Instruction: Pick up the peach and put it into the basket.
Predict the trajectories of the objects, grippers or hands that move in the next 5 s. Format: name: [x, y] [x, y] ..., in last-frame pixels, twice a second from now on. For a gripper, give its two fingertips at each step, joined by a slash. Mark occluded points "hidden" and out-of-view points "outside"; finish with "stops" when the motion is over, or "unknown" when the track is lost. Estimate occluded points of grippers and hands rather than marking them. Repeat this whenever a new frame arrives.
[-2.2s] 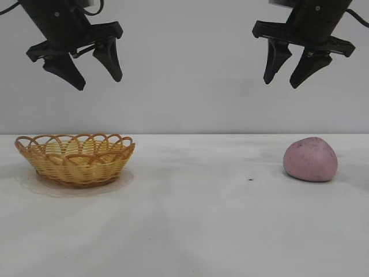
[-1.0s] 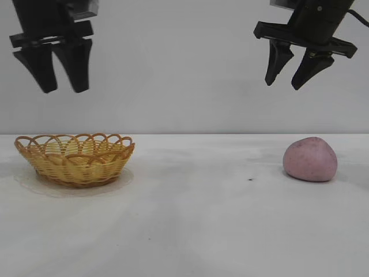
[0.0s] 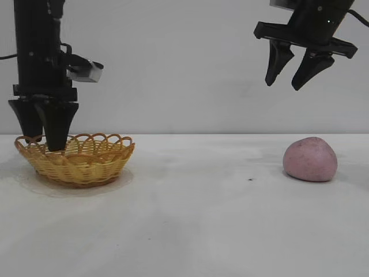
yellow woven basket: [76, 160] [88, 153] [100, 146] [129, 146] [163, 149] [191, 152] stops
left gripper: [35, 142]/[56, 151] [47, 137]/[62, 143] [59, 133]/[68, 136] [84, 138]/[90, 138] [112, 147]/[118, 144] [134, 155]/[141, 149] [131, 160]/[145, 150] [123, 159]/[144, 149] [97, 137]/[125, 133] [71, 115]/[106, 117] [13, 110]/[50, 113]

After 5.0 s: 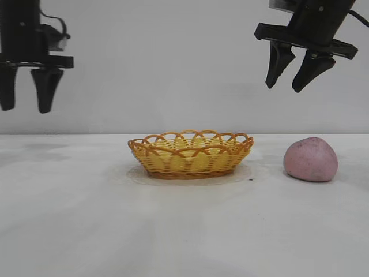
pink peach: [310, 160] [310, 160] [310, 160] [310, 160] [310, 160] [310, 160] [310, 160] [310, 160] [311, 161] [313, 158] [297, 116]
right gripper: [269, 88]/[297, 92] [269, 88]/[297, 92] [270, 89]/[297, 93] [270, 89]/[298, 93] [270, 90]/[298, 94] [273, 90]/[301, 94] [283, 96]/[311, 99] [289, 110]/[318, 115] [295, 137]/[327, 141] [306, 151]/[326, 150] [294, 108]/[306, 105]

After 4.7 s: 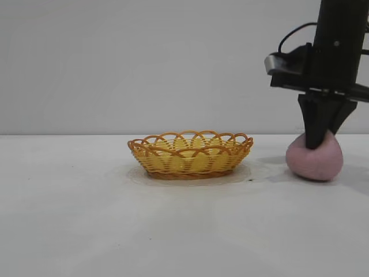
pink peach: [314, 156] [284, 89] [243, 111] [203, 133] [189, 144] [189, 148] stops
right gripper: [312, 148]/[323, 145] [280, 80]/[292, 76] [238, 99]/[253, 98] [196, 118]/[214, 120] [195, 117]/[218, 120] [219, 104]/[249, 108] [305, 99]/[336, 103] [343, 83]/[368, 82] [366, 54]/[368, 53] outside outside

